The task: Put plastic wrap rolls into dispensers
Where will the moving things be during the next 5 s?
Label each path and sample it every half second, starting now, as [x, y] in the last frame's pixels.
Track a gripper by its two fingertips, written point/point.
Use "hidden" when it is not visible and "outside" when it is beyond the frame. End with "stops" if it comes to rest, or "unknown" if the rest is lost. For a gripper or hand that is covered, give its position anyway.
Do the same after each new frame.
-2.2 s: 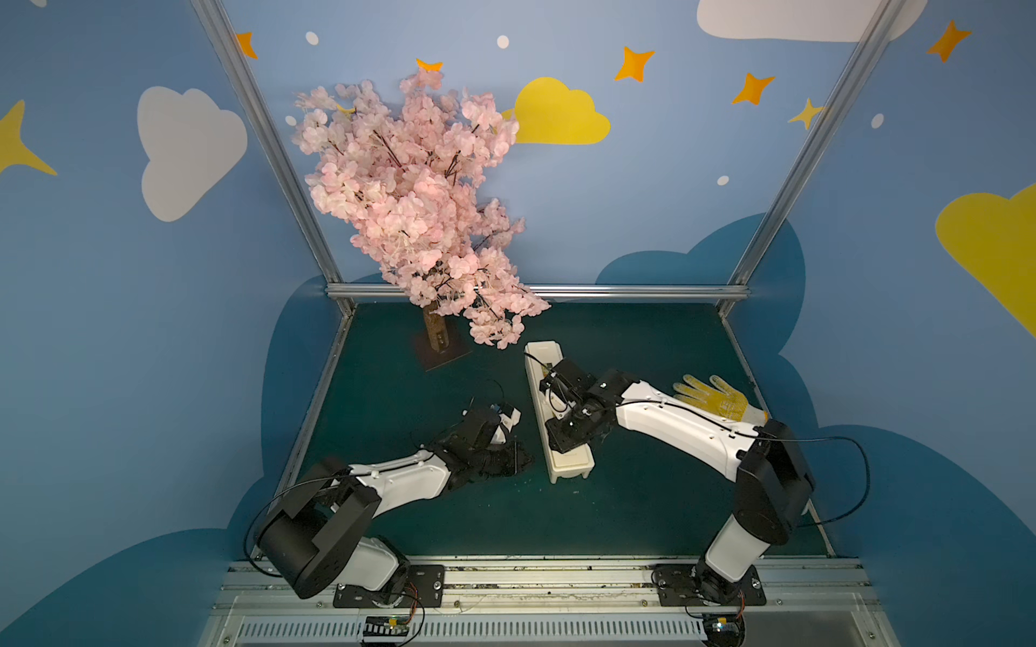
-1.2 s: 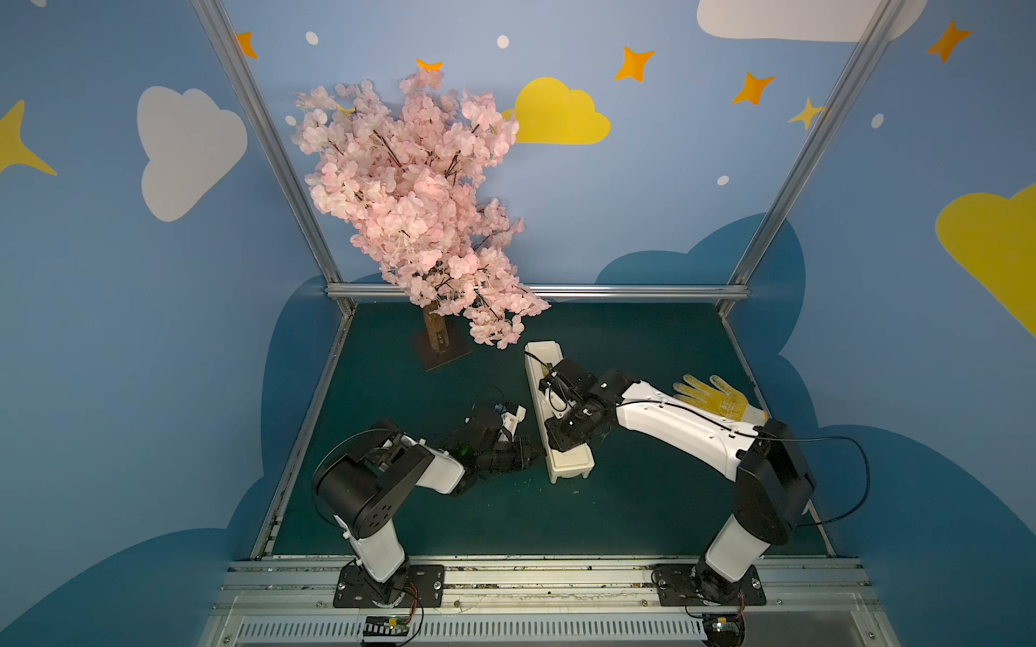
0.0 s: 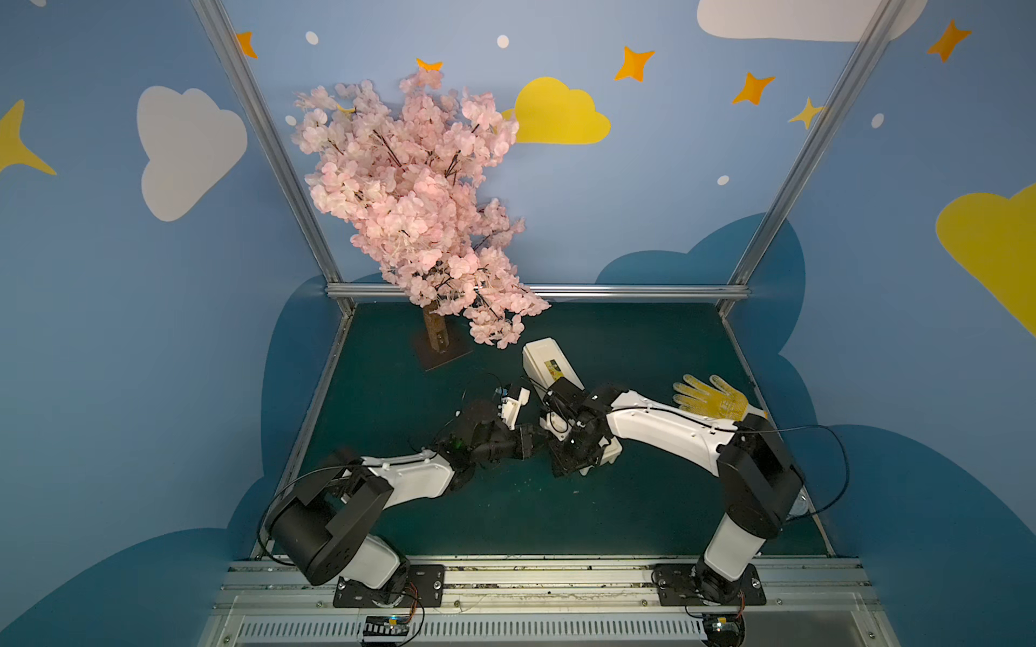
cream plastic wrap dispenser: [571, 404] [571, 404] [571, 404] [571, 405] [571, 408] [571, 431] [571, 445] stops
left gripper: [549, 445]/[547, 433] [528, 442]/[526, 430] [529, 440]/[528, 429] [527, 439]/[526, 428] [525, 433]/[523, 422] [521, 424]/[519, 413] [515, 420]/[514, 409] [519, 417]/[517, 407] stops
right gripper: [557, 476]/[549, 453] [560, 446]/[550, 422] [566, 421]/[559, 398] [560, 417]/[554, 395] [563, 421]/[556, 399] [562, 447]/[556, 422] [558, 451]/[551, 425] [540, 415]/[533, 391] [534, 401]/[530, 380] stops

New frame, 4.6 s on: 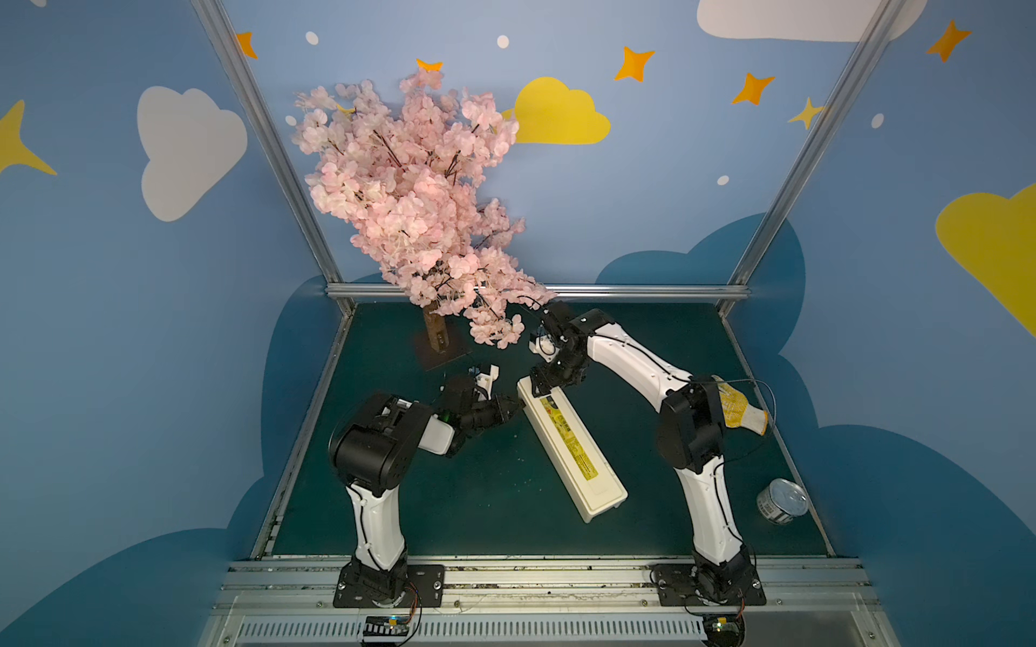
cream plastic wrap dispenser: [571, 445] [571, 445] [571, 445] [571, 445] [571, 445] [575, 442] [584, 435] [595, 427] stops
left gripper: [524, 411]/[523, 401] [524, 412]/[523, 403] [526, 406]/[528, 396] [518, 413]/[519, 402] [513, 418]/[512, 407] [513, 419]/[512, 408] [513, 419]/[512, 408] [516, 419]/[514, 408] [518, 419]/[517, 408] [523, 419]/[522, 409] [547, 418]/[550, 407]
right gripper: [536, 396]/[533, 375] [536, 396]/[533, 375] [542, 400]/[537, 377] [555, 440]/[544, 415] [559, 456]/[545, 433] [563, 455]/[548, 433] [574, 449]/[559, 427] [587, 434]/[572, 410] [598, 413]/[587, 391] [593, 425]/[581, 401] [606, 423]/[602, 402]

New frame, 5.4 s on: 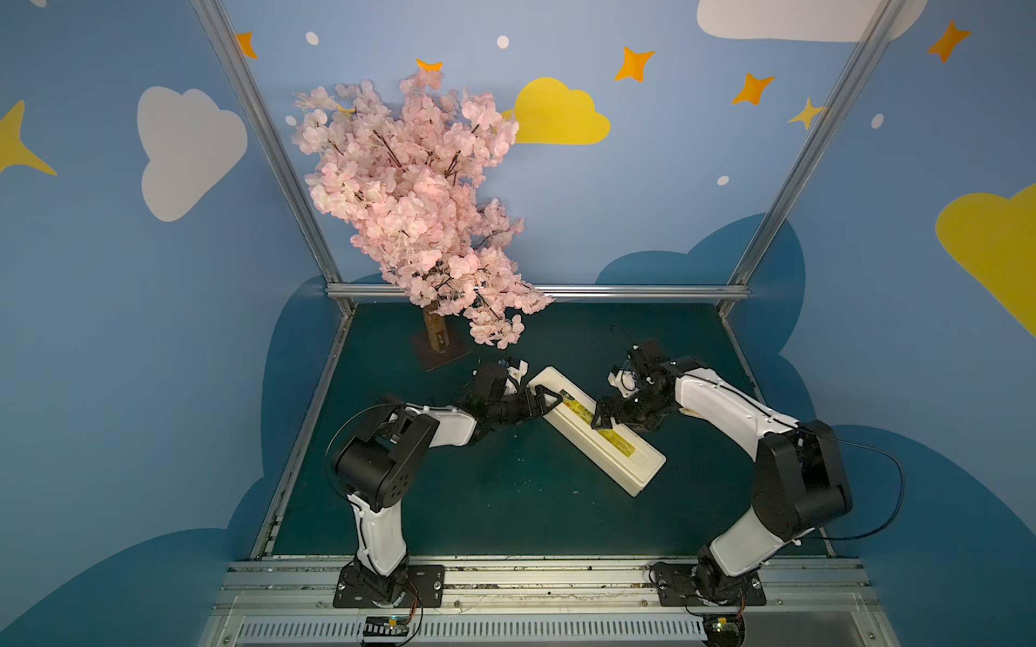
left gripper: [550, 409]/[563, 398] [544, 401]/[555, 388] [542, 412]/[552, 401] [545, 420]/[552, 409] [547, 420]/[553, 409] [552, 415]/[559, 405] [563, 409]/[570, 400] [578, 405]/[588, 395] [595, 404]/[606, 395] [584, 401]/[590, 384] [495, 418]/[498, 404]
right gripper: [594, 429]/[597, 408] [573, 443]/[573, 421] [575, 458]/[567, 433] [579, 452]/[571, 427] [580, 444]/[576, 420] [580, 435]/[584, 410] [583, 428]/[592, 405] [590, 420]/[600, 401] [625, 408]/[629, 391] [652, 414]/[652, 394] [662, 415]/[663, 399]

